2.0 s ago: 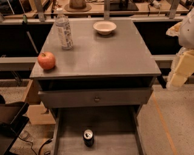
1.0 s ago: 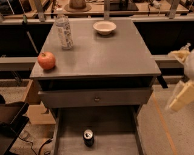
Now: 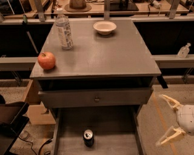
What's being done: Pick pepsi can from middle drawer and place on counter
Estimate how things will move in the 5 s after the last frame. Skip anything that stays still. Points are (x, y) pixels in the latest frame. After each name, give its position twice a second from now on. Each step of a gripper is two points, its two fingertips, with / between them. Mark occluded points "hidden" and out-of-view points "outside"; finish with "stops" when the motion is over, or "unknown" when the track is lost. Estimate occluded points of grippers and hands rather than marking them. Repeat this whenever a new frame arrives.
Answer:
robot gripper: (159, 96)/(157, 145) (158, 96)/(156, 146) (156, 97)/(154, 145) (142, 105)/(139, 149) (127, 113)/(123, 153) (119, 114)/(113, 150) (110, 114)/(104, 149) (106, 115)/(101, 149) (97, 115)/(93, 149) (92, 119)/(89, 153) (88, 125)/(86, 150)

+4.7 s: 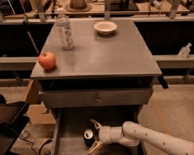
blue pepsi can: (89, 138) (88, 139) (88, 139) (87, 139) (89, 133) (92, 123) (99, 110) (104, 97) (105, 94) (108, 82) (115, 64)
robot gripper: (91, 120)/(88, 154) (87, 128)/(85, 149) (85, 131)/(84, 146) (85, 130)/(83, 146) (87, 125)/(84, 140) (91, 115)/(87, 131) (98, 100)/(92, 117) (104, 87)/(97, 103) (106, 83)/(98, 99) (109, 71)/(99, 86) (117, 54)/(105, 68)

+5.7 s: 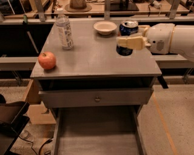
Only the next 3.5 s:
blue pepsi can: (127, 38) (133, 40) (140, 41) (144, 44) (140, 47) (139, 47) (138, 47) (137, 49)
robot gripper: (130, 28)/(117, 41) (137, 31)/(124, 42) (143, 34)/(131, 43) (147, 37)/(135, 45) (143, 41)/(132, 48) (142, 41)/(131, 48) (141, 41)/(129, 48) (146, 39)/(127, 52)

